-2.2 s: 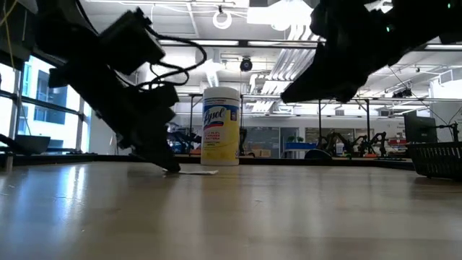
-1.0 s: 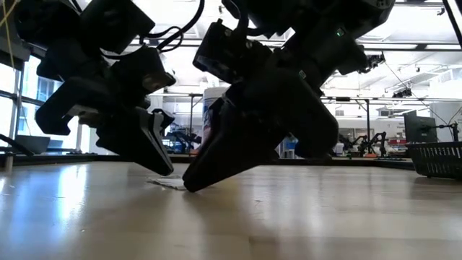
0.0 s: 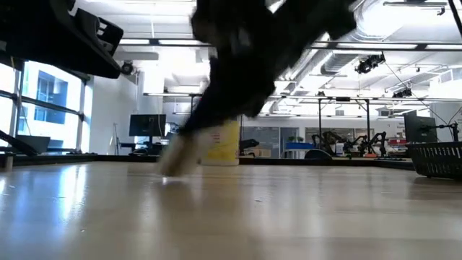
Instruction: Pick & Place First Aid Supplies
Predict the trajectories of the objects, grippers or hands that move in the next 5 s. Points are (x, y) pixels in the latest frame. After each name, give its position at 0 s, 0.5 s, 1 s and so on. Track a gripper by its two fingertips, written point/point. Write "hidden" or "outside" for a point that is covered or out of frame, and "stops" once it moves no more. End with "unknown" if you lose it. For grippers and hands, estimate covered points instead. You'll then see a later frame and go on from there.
flat white bandage packet: (179, 154) (281, 111) (358, 111) (429, 123) hidden hidden hidden hidden hidden hidden hidden
robot's right gripper: (185, 137)/(185, 137) (272, 83)/(272, 83) (370, 81)/(370, 81) (445, 92)/(445, 92) outside outside (454, 126)/(454, 124) (345, 76)/(345, 78) (308, 78)/(308, 78) (313, 33)/(313, 33) (336, 13)/(336, 13)

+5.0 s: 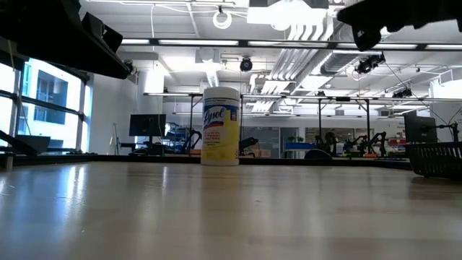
robot's left gripper: (124, 74)/(124, 74) (124, 74)/(124, 74) (126, 74)/(125, 74) (129, 80)/(128, 80) (100, 52)/(100, 52) (112, 29)/(112, 29) (121, 38)/(121, 37) (126, 72)/(126, 72) (121, 72)/(121, 72) stops
robot's right gripper: (336, 13)/(336, 13) outside (381, 24)/(381, 24) (378, 35)/(377, 35) stops

